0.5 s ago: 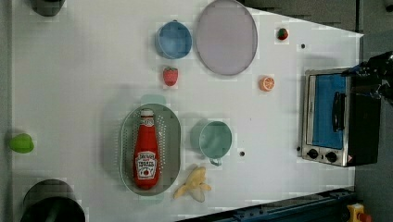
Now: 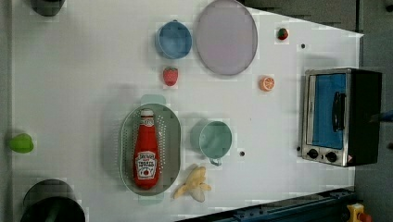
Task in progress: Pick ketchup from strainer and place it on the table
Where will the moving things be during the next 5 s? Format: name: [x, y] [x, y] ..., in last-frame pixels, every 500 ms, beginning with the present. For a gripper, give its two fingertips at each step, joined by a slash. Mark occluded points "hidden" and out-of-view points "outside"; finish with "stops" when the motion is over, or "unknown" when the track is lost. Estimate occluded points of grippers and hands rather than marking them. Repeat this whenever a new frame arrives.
red ketchup bottle: [146, 151] [146, 151] [146, 151] [146, 151] [146, 151] [148, 150] [149, 151] [155, 151] [172, 147] [190, 144] [234, 129]
black robot gripper: [370, 117]/[372, 120] [291, 130]/[292, 134] [211, 143]/[212, 148] [166, 150]/[167, 156] [147, 149]/[149, 156] [138, 147]/[143, 154] [137, 144]/[143, 149] [145, 142]/[153, 146] [162, 136]/[170, 139] [179, 130]/[187, 132] [223, 116]/[231, 117]

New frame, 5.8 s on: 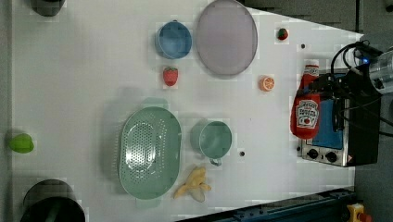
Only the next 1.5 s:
red ketchup bottle: [306, 105] [286, 109] [265, 114] [247, 118]
black robot gripper: [297, 93]/[304, 93] [290, 94]/[295, 96] [283, 96]/[285, 99] [276, 98]/[277, 101]

